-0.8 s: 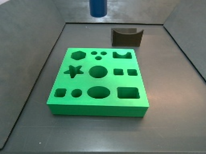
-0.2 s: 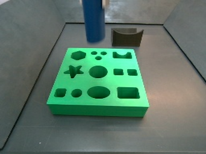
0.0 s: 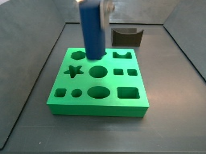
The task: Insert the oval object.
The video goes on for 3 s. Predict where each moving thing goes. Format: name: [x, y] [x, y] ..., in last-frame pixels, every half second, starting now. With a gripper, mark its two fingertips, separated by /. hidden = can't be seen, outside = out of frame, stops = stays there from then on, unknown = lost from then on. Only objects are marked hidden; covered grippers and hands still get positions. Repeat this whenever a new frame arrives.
blue oval peg: [93, 30] [90, 57] [94, 67] [97, 77] [99, 79] [100, 81] [102, 82]
robot gripper: [81, 20]/[104, 28] [82, 46]/[100, 59] [89, 55]/[100, 70] [95, 64]/[99, 82] [97, 66]/[100, 84] [100, 68]/[101, 86] [102, 70]/[101, 89]

